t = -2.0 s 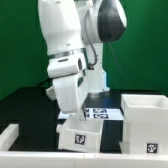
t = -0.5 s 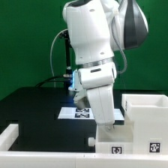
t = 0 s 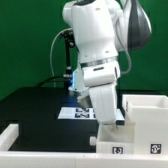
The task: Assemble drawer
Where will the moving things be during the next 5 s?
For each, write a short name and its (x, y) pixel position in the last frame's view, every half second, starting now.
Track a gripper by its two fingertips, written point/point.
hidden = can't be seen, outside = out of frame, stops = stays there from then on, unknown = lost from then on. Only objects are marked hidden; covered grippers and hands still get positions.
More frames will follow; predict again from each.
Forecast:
white drawer with knob: (117, 142) (117, 142) (117, 142) (122, 142) (127, 142) (144, 142) stops
gripper: (113, 130)/(113, 130) (112, 132)/(112, 128) (91, 120)/(92, 113) (77, 140)/(79, 130) (92, 142)/(96, 132) (112, 142)/(115, 132) (104, 141)/(110, 132) (99, 134)/(105, 126) (95, 125)/(103, 118) (102, 102)/(111, 98) (127, 102)/(133, 99)

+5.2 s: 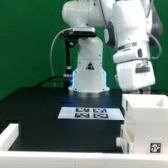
white drawer with knob: hidden hidden hidden hidden hidden (111, 99) (97, 106) (79, 115) (58, 128) stops
gripper: (142, 105)/(148, 102) (144, 105)/(150, 102) (148, 113)/(152, 108) (146, 114)/(149, 111) (144, 110)/(144, 110) (96, 92)/(96, 92) (89, 95)/(90, 95) (63, 126)/(64, 126) (52, 130)/(52, 129) (47, 122)/(53, 115) (50, 110)/(54, 103)

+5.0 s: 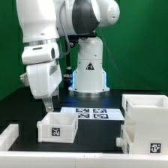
white drawer with knob: (58, 128) (58, 128) (58, 128) (58, 125) (60, 118) (65, 107) (84, 107) (89, 109) (99, 118) (104, 121) (107, 123)
gripper: (50, 110)/(54, 103) (52, 116)/(56, 108) (55, 127)/(59, 118) (56, 123)/(57, 122) (57, 117)/(57, 116) (61, 106)/(61, 106) (74, 106)/(74, 105) (80, 107)/(80, 106) (90, 117)/(90, 117) (92, 120)/(92, 119) (98, 121)/(98, 121)

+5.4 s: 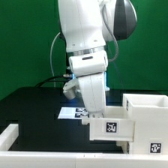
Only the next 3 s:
white drawer with knob: (110, 124) (121, 124) (128, 124) (129, 125) (132, 125) (138, 124) (143, 124)
gripper: (99, 121)/(98, 120) (107, 122)/(107, 122) (117, 122)/(116, 121) (116, 113)/(113, 108) (99, 102)/(96, 94) (91, 120)/(90, 109) (108, 124)/(106, 114)

